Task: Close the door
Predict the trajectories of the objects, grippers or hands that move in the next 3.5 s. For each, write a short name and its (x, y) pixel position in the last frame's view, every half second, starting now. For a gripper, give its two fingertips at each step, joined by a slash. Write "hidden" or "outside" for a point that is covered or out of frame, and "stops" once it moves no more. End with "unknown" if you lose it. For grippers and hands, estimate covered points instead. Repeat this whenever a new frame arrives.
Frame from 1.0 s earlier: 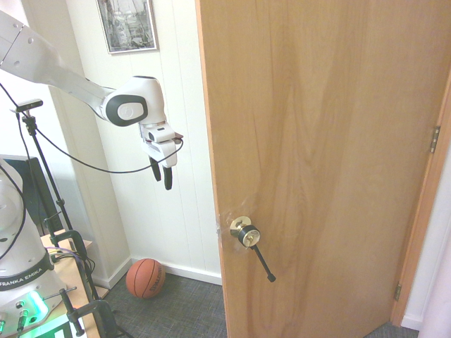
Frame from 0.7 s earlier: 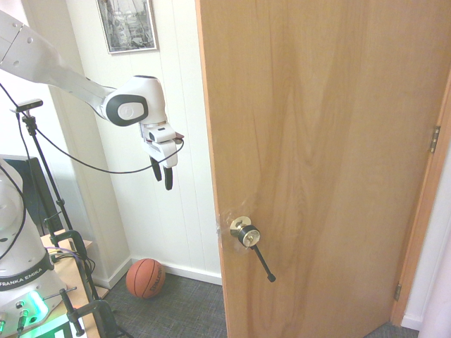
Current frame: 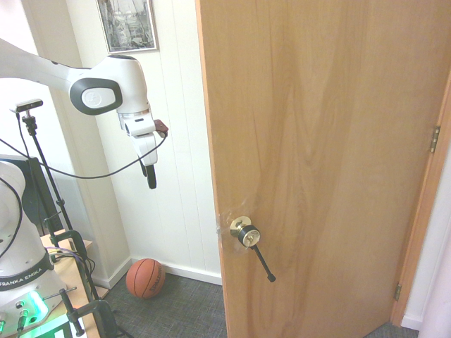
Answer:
wooden door: (321, 163) (321, 163) (321, 163) (321, 163) (320, 163) (317, 161) (316, 157) (321, 151)
gripper: (154, 186)/(148, 174) (146, 203)/(142, 187) (137, 235)/(140, 208) (198, 237)/(196, 210) (242, 221)/(236, 194) (247, 202)/(239, 181) (227, 151)/(218, 141) (199, 126)/(189, 120)

